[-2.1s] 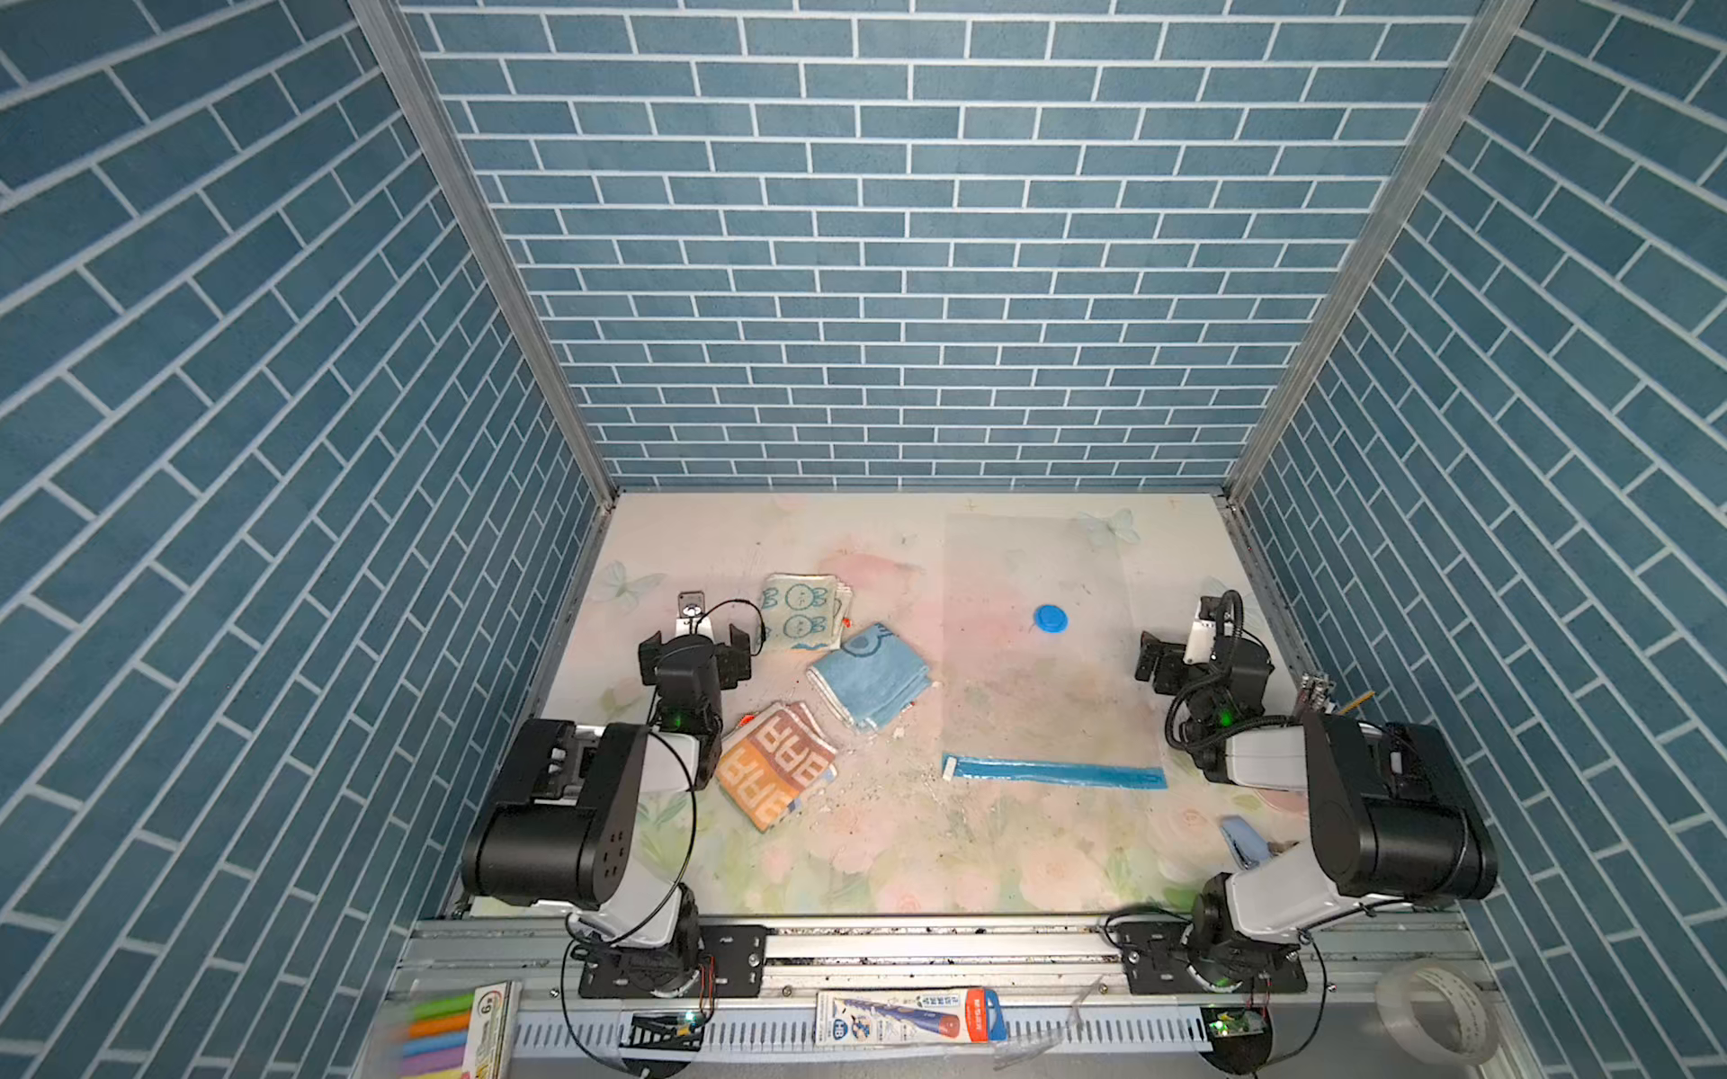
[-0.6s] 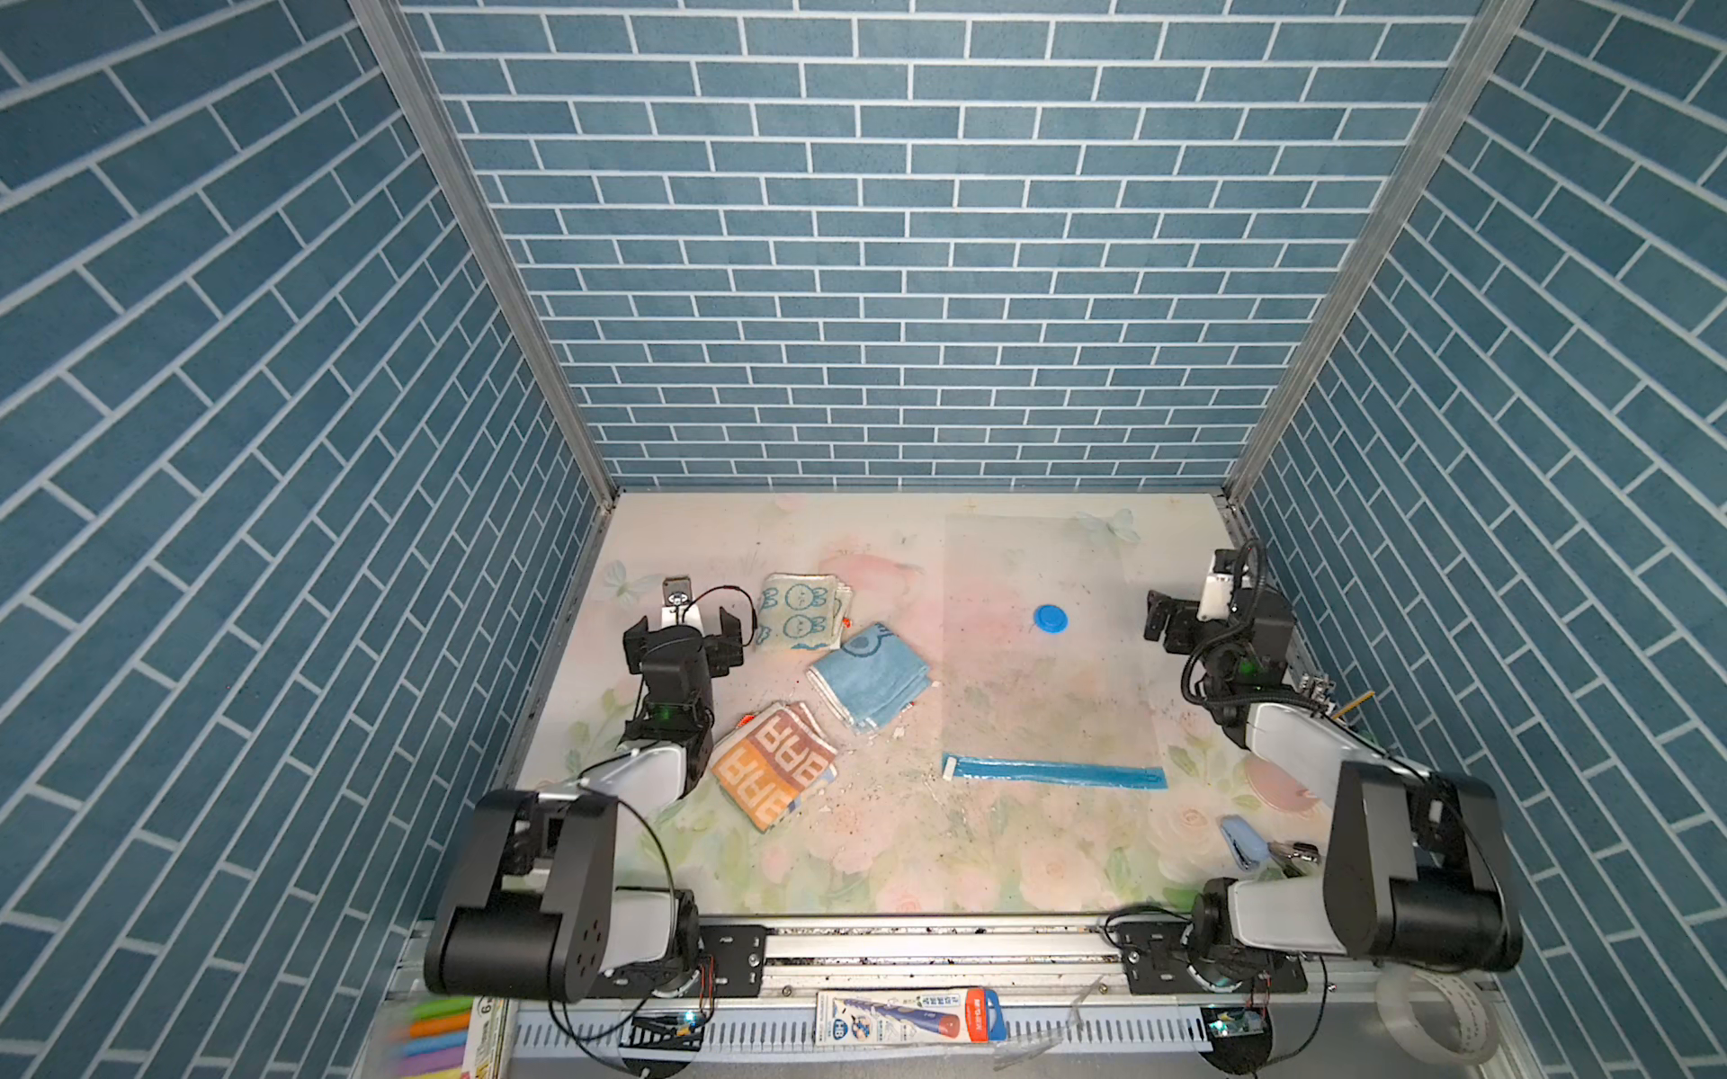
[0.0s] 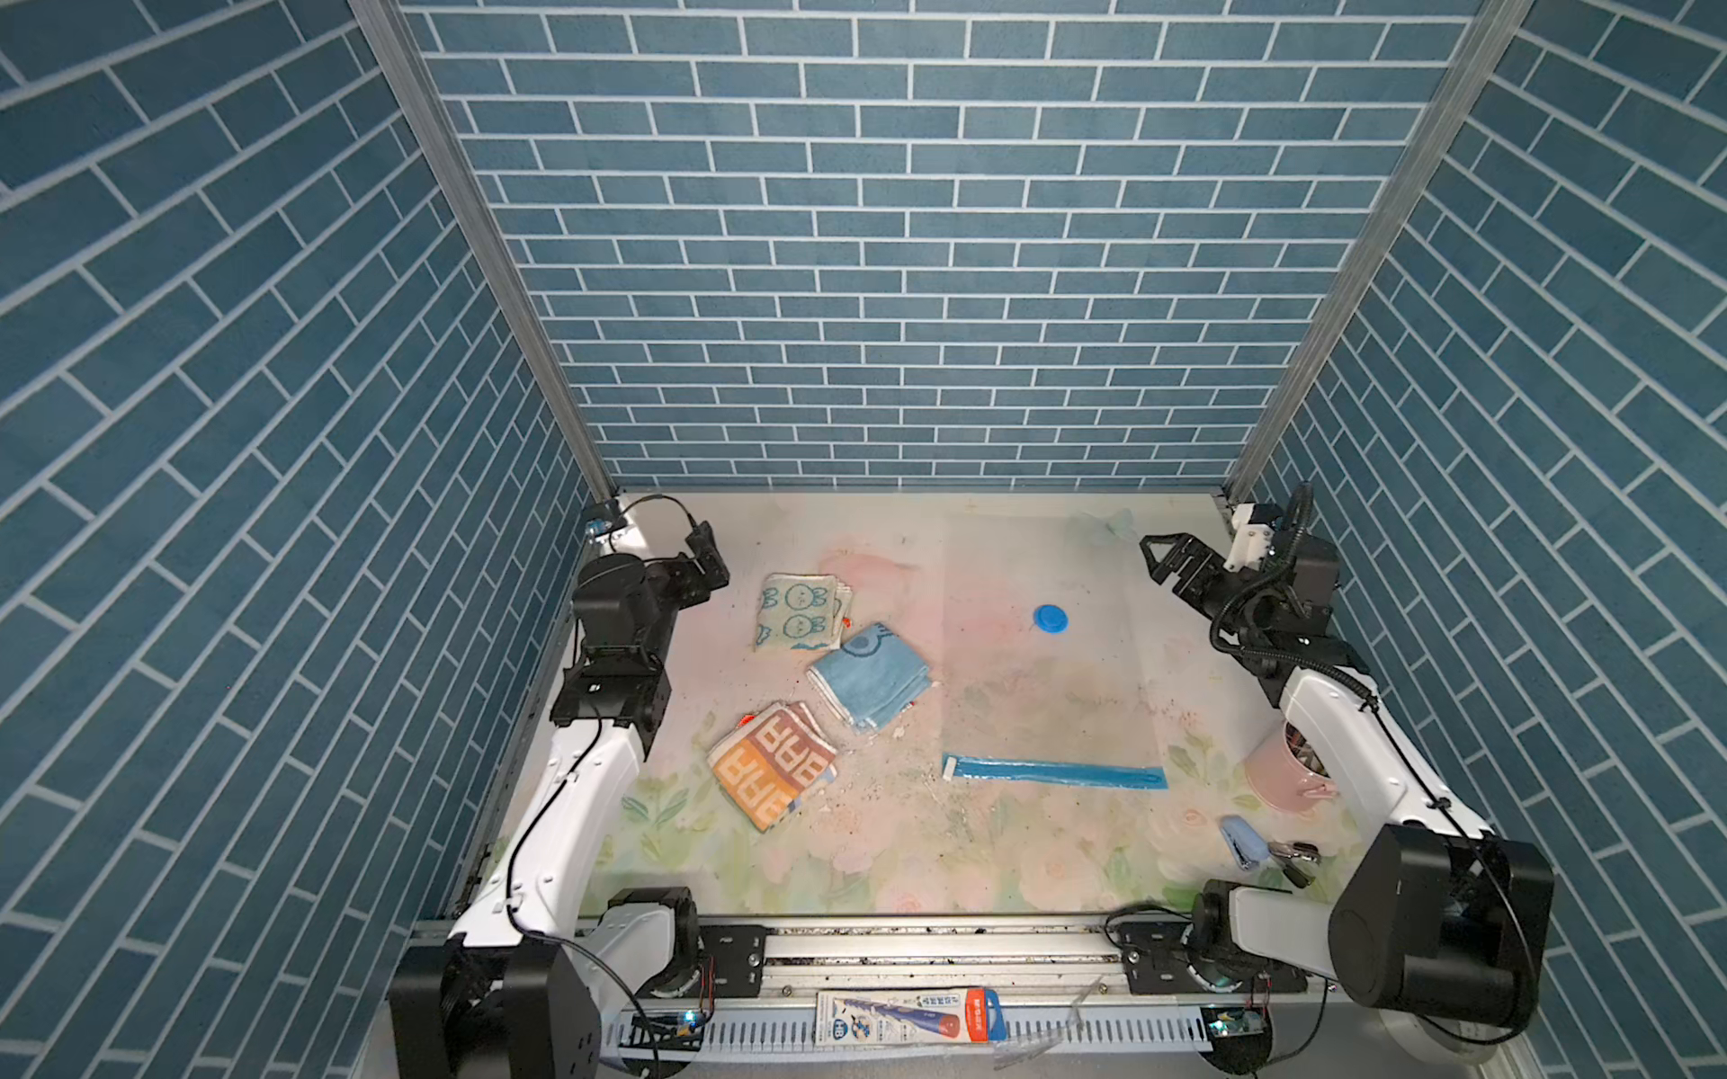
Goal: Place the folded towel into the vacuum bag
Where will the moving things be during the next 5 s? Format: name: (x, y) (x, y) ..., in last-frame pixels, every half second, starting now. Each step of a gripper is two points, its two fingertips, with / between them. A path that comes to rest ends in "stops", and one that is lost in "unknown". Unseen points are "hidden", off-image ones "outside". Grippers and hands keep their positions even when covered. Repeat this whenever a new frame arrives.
left gripper: (623, 534)/(707, 526) (831, 620)/(874, 634) (888, 693)/(912, 717) (925, 736)/(944, 766) (944, 723)/(958, 750) (947, 720)/(961, 742) (955, 723)/(961, 734) (953, 723)/(953, 728) (953, 709)/(953, 715) (953, 688)/(953, 694) (958, 655)/(958, 661)
right gripper: (1141, 545)/(1198, 545) (1082, 615)/(1112, 599) (1067, 708)/(1092, 684) (1069, 801)/(1085, 763) (1074, 807)/(1087, 774) (1074, 804)/(1087, 774) (1074, 801)/(1085, 774) (1071, 798)/(1082, 771) (1063, 796)/(1077, 769) stops

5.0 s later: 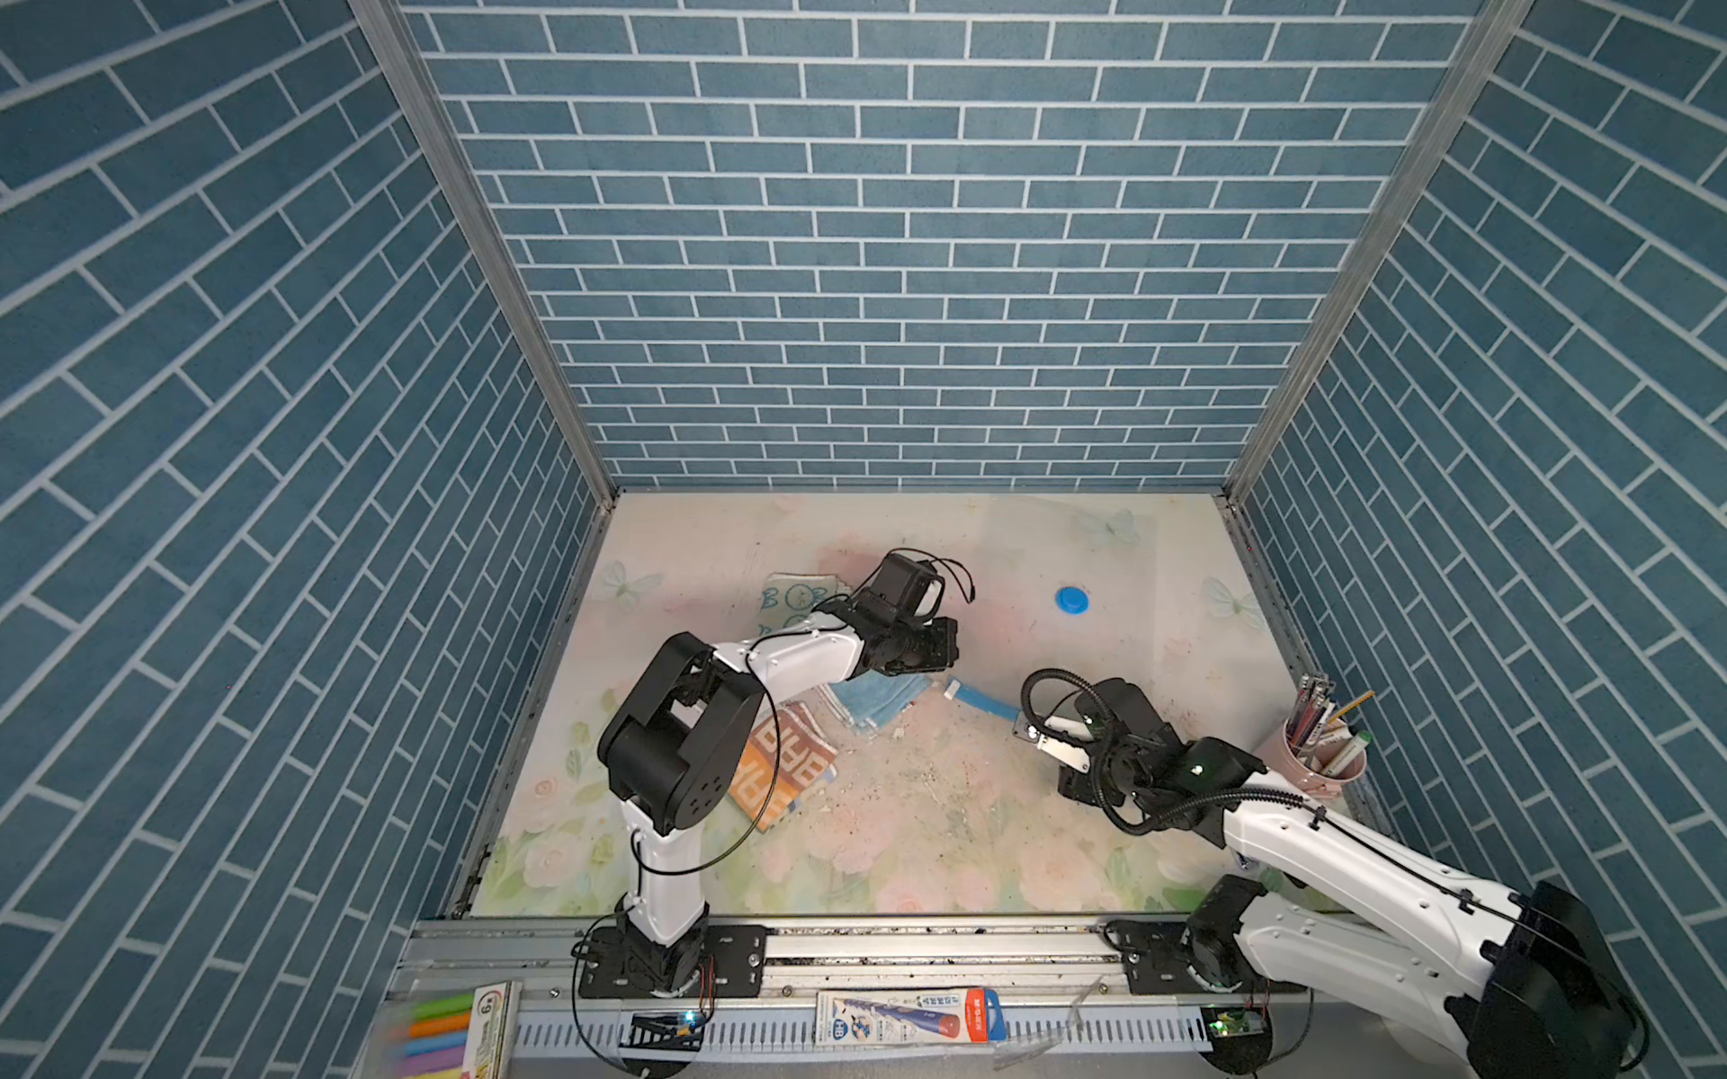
left gripper: (958, 655)/(958, 661) (955, 647)/(955, 653) (953, 637)/(958, 650) (909, 604)/(920, 629) (877, 593)/(894, 618) (861, 593)/(880, 620) (855, 581)/(876, 605) (850, 565)/(875, 586) (863, 560)/(886, 592) (902, 571)/(914, 637) (932, 587)/(936, 674)
right gripper: (1058, 790)/(1074, 761) (1058, 758)/(1077, 728) (1055, 780)/(1071, 747) (1050, 771)/(1063, 745) (1050, 764)/(1061, 747) (1052, 757)/(1061, 745) (1055, 750)/(1065, 736) (1059, 743)/(1071, 726) (1070, 736)/(1078, 707) (1093, 728)/(1089, 675) (1105, 729)/(1094, 660)

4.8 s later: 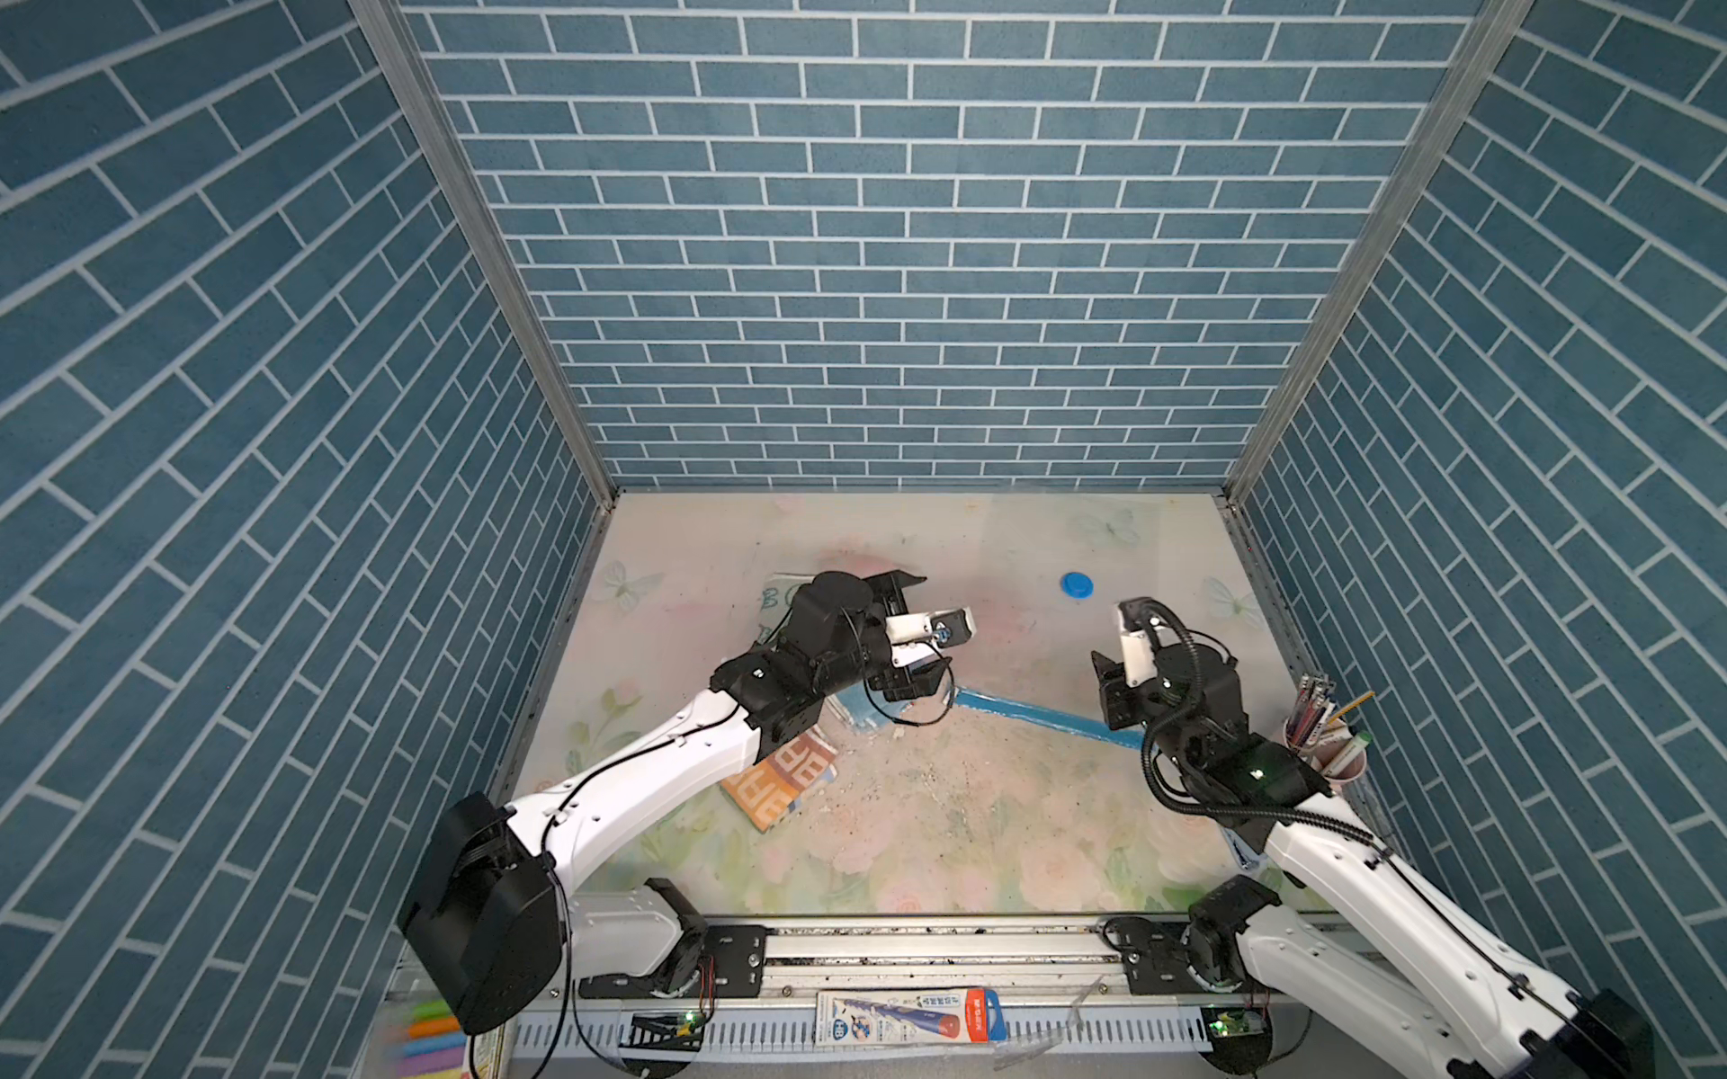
clear vacuum bag with blue zipper: (1071, 612) (1071, 612) (1071, 612) (1071, 612) (1071, 612) (1073, 608) (1081, 605) (1084, 597) (1064, 591) (1042, 594) (1020, 598)
left gripper: (925, 577)/(931, 664) (942, 602)/(944, 689) (958, 626)/(955, 712) (961, 629)/(958, 715) (961, 631)/(958, 717) (963, 633)/(960, 718) (963, 634)/(961, 718) (963, 629)/(970, 708) (973, 603)/(1000, 683) (994, 609)/(1027, 681) (1017, 621)/(1054, 682)
right gripper: (1106, 723)/(1096, 655) (1104, 737)/(1091, 667) (1101, 750)/(1087, 677) (1085, 755)/(1071, 685) (1078, 753)/(1064, 690) (1072, 737)/(1065, 693) (1086, 716)/(1083, 693) (1092, 691)/(1090, 682) (1088, 650)/(1088, 642) (1082, 641)/(1082, 633) (1075, 637)/(1075, 629)

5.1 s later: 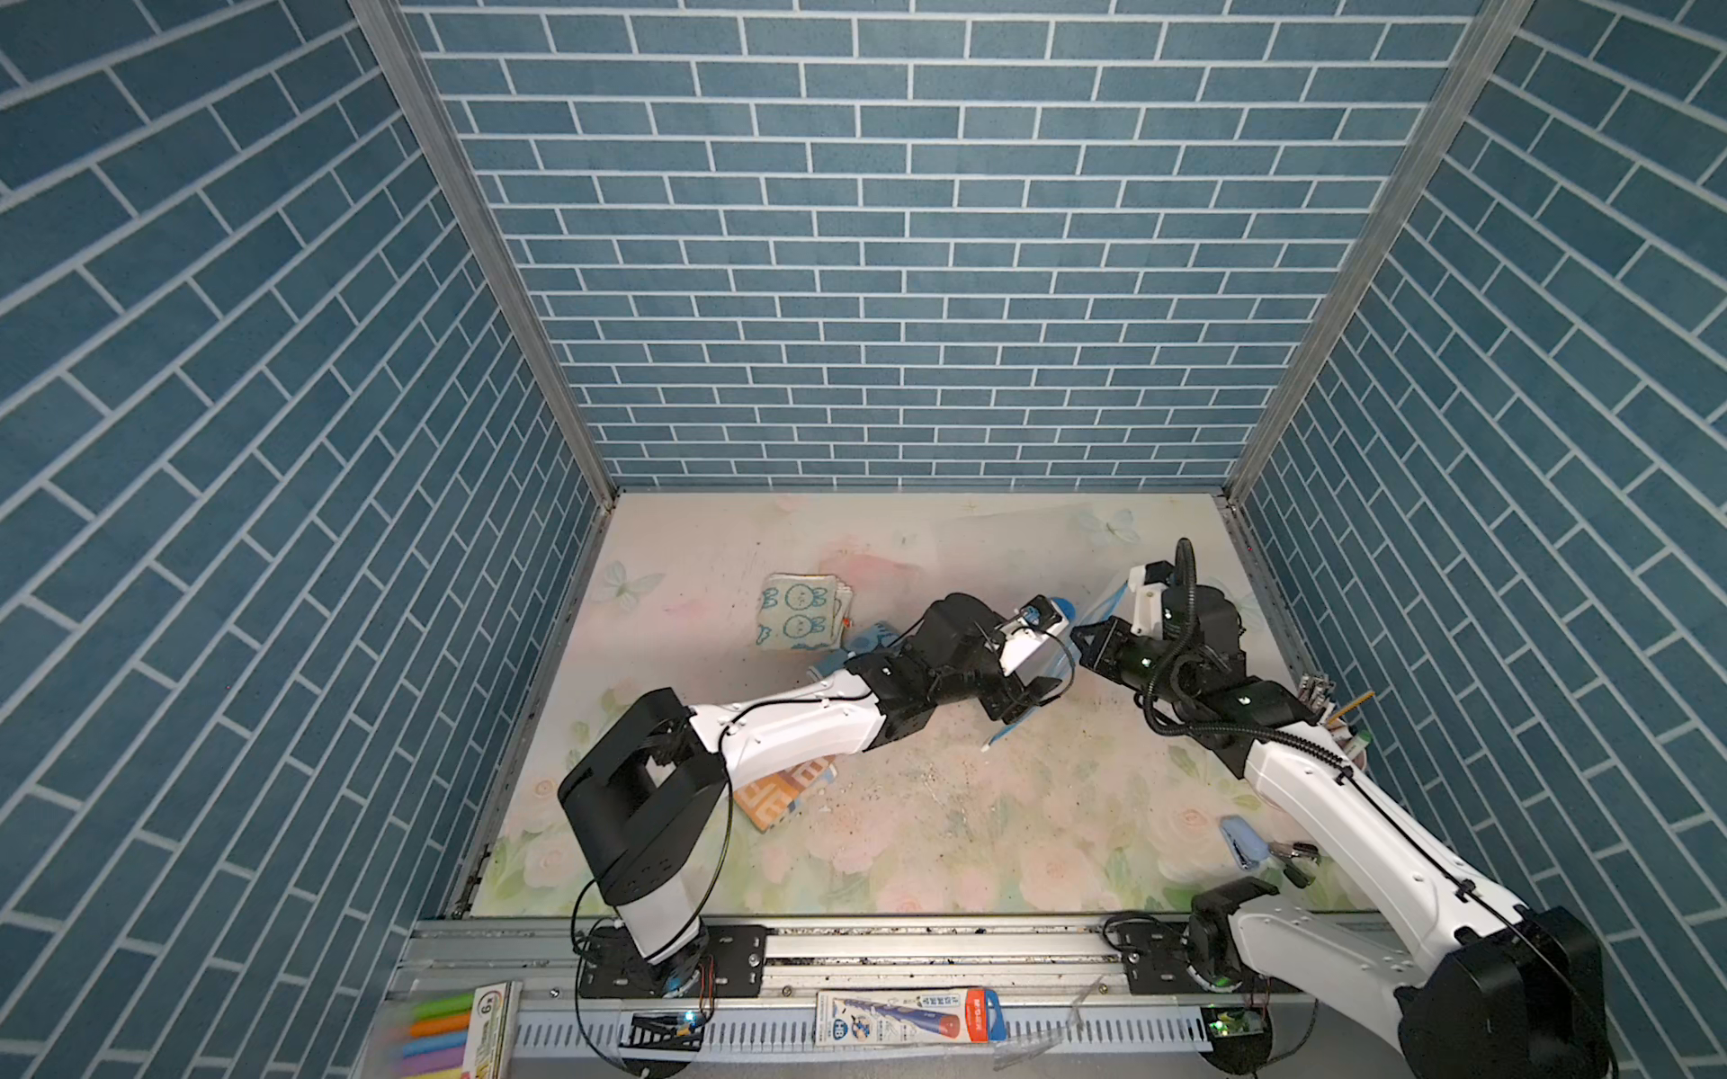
left gripper: (1020, 623)/(1058, 682) (1039, 631)/(1066, 669) (1055, 647)/(1066, 658) (1059, 648)/(1064, 653) (1056, 638)/(1062, 643) (1060, 621)/(1066, 627) (1049, 609)/(1055, 615) (1044, 597)/(1049, 603) (1042, 581)/(1047, 586) stops
right gripper: (1074, 637)/(1074, 629) (1071, 634)/(1071, 629) (1071, 634)/(1071, 629) (1086, 642)/(1084, 625) (1110, 648)/(1102, 613) (1101, 612)/(1093, 577) (1094, 621)/(1086, 588) (1090, 628)/(1082, 595) (1087, 631)/(1076, 594) (1075, 607)/(1065, 576) (1081, 607)/(1075, 582)

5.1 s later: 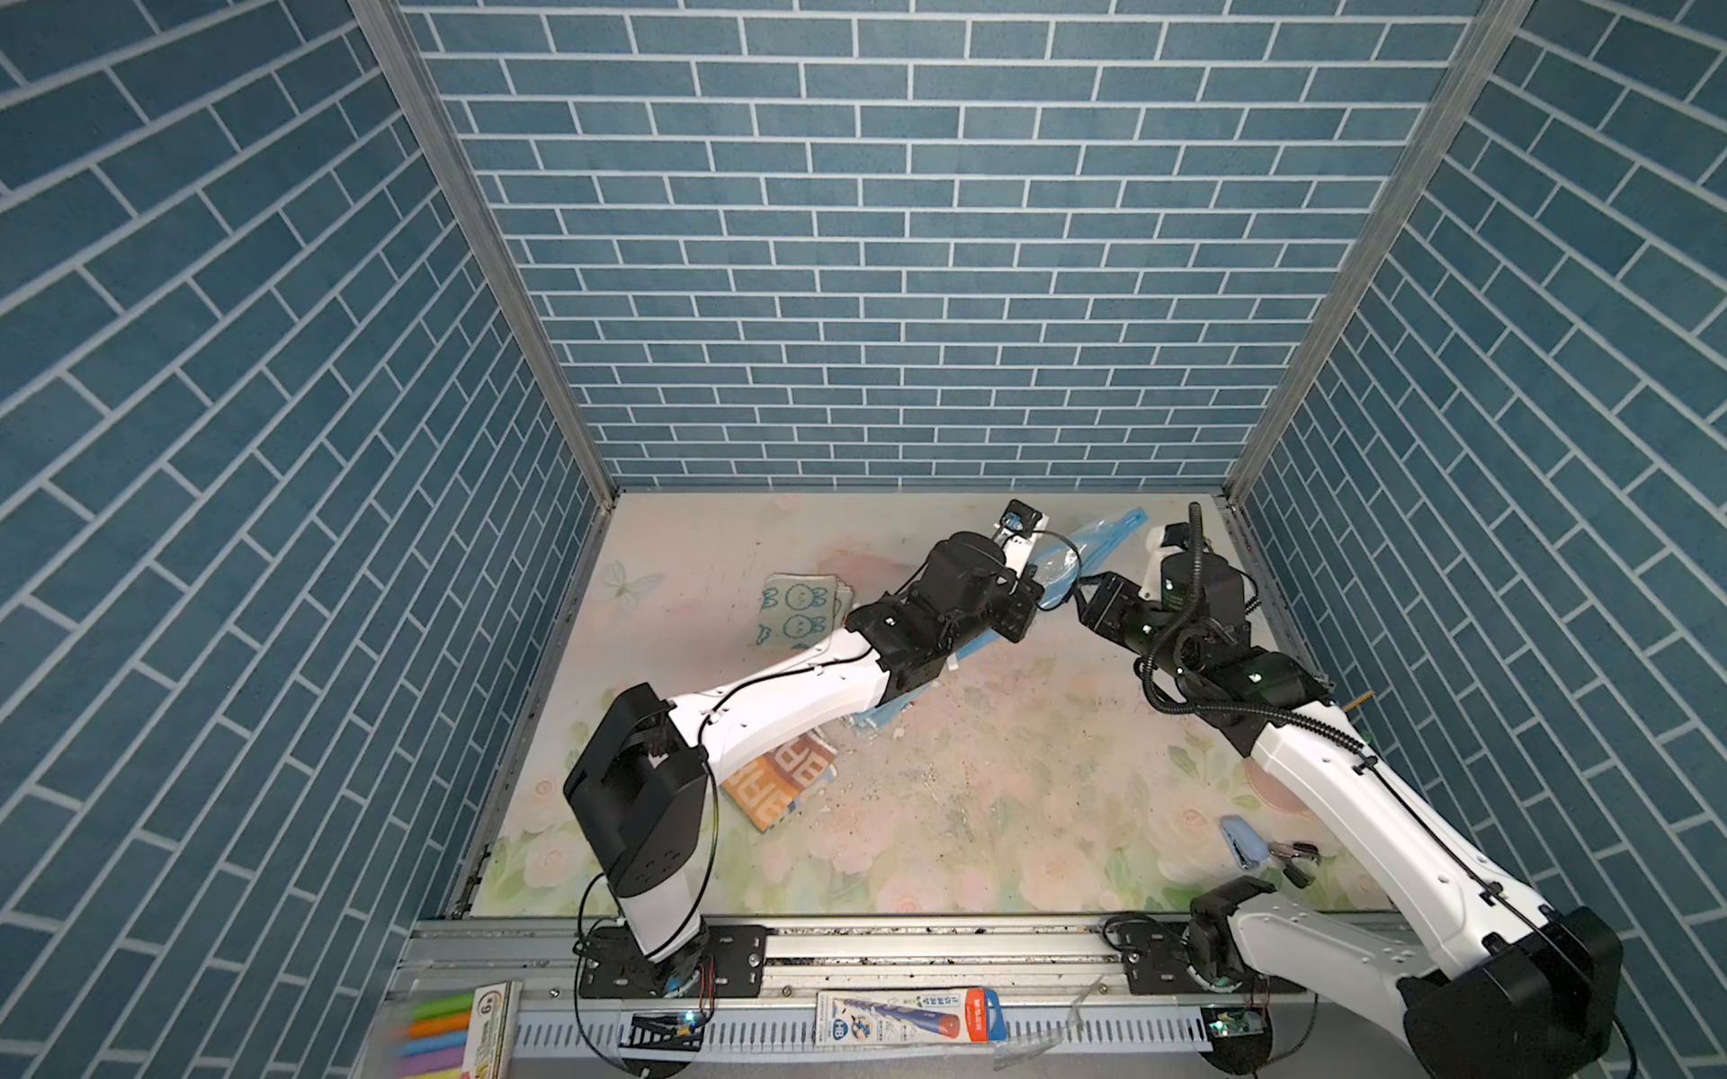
left gripper: (1033, 580)/(1039, 585) (1035, 582)/(1041, 588) (1038, 587)/(1044, 593) (1028, 579)/(1034, 584) (1006, 557)/(1012, 563) (1008, 583)/(1013, 589) (1013, 620)/(1019, 626) (1007, 634)/(1013, 639) stops
right gripper: (1082, 607)/(1077, 583) (1072, 587)/(1069, 567) (1065, 574)/(1064, 558) (1053, 559)/(1053, 549) (1037, 550)/(1037, 542) (1053, 598)/(1053, 590) (1068, 613)/(1068, 604) (1063, 602)/(1064, 592) (1058, 591)/(1061, 580) (1058, 595)/(1061, 583) (1059, 607)/(1057, 581)

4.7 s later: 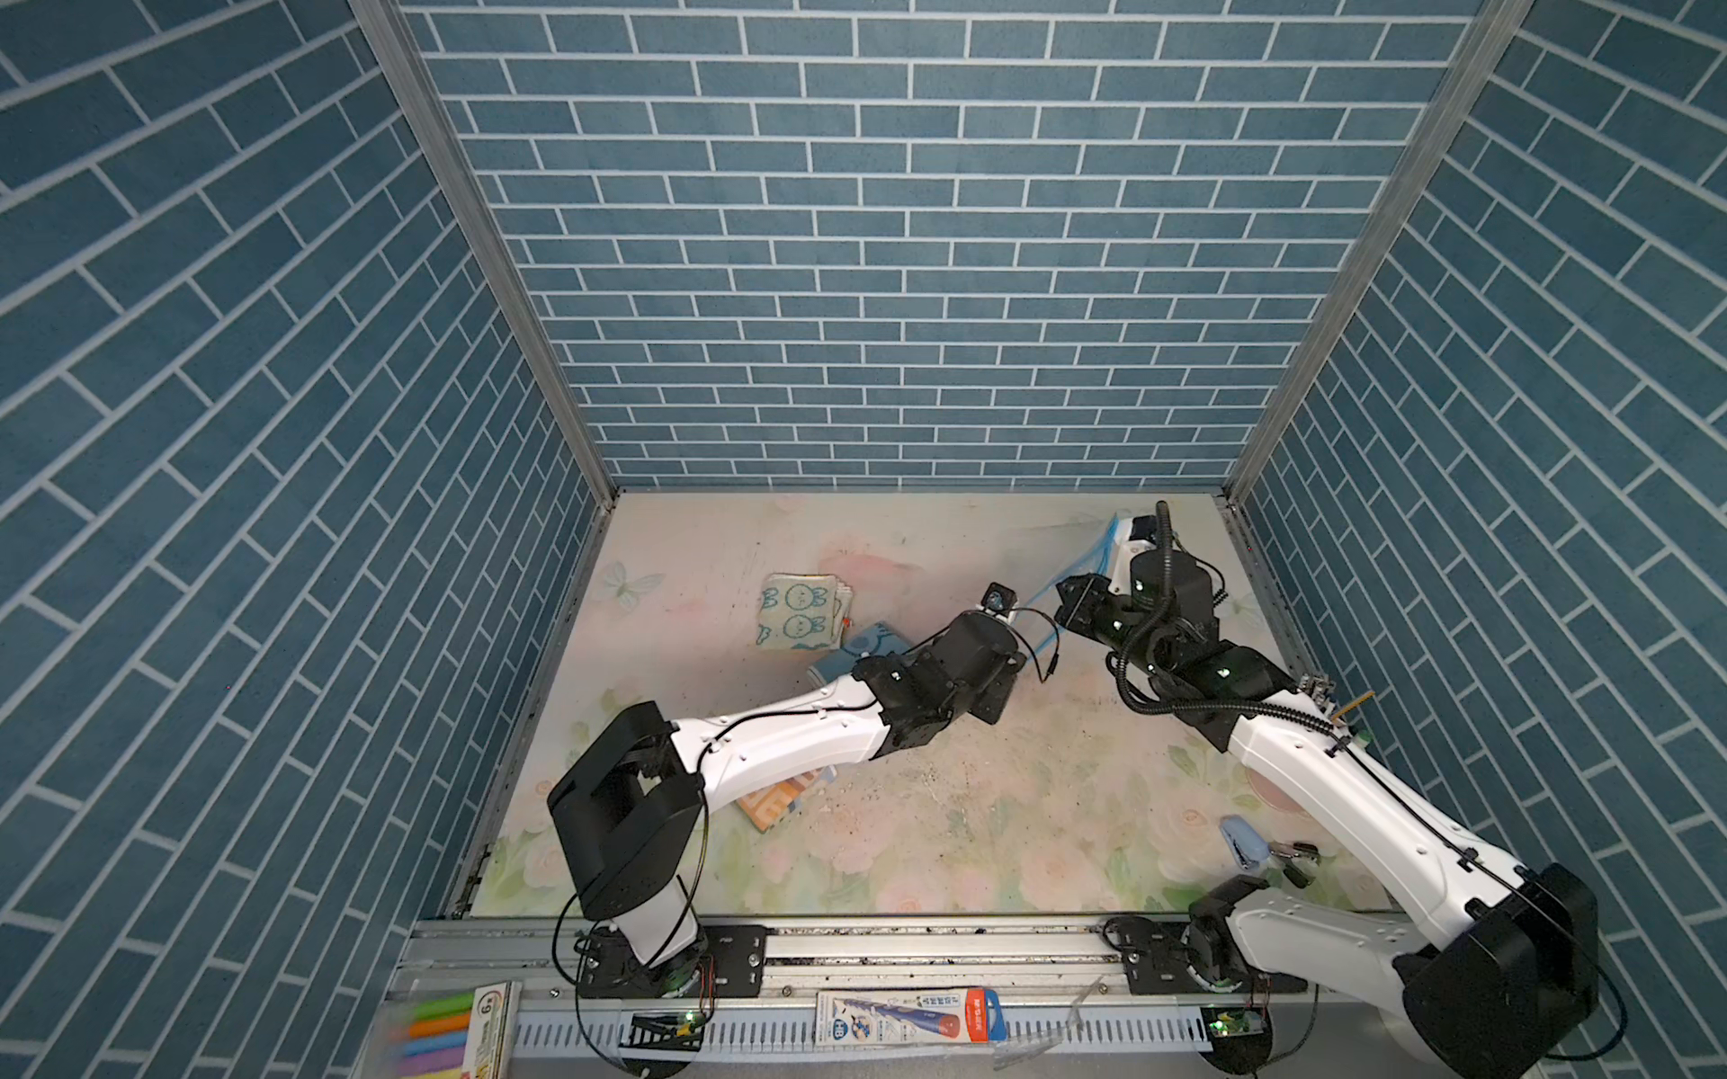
clear vacuum bag with blue zipper: (1004, 599) (998, 591) (939, 550) (872, 531) (791, 542) (828, 566) (834, 561) (828, 561) (828, 564) (837, 566) (896, 585)
left gripper: (1015, 650)/(1020, 655) (1004, 637)/(1009, 642) (913, 574)/(918, 580) (828, 551)/(833, 557) (753, 588)/(758, 593) (783, 596)/(788, 602) (793, 588)/(799, 593) (783, 591)/(788, 596) (785, 596)/(791, 602) (793, 607)/(799, 612) (869, 626)/(874, 631)
right gripper: (1058, 596)/(1061, 583) (1061, 615)/(1055, 580) (1032, 588)/(1008, 548) (991, 578)/(975, 542) (934, 593)/(963, 575) (971, 634)/(993, 610) (934, 658)/(950, 626) (909, 672)/(915, 639) (923, 674)/(925, 655) (966, 685)/(969, 674) (1066, 682)/(1071, 674)

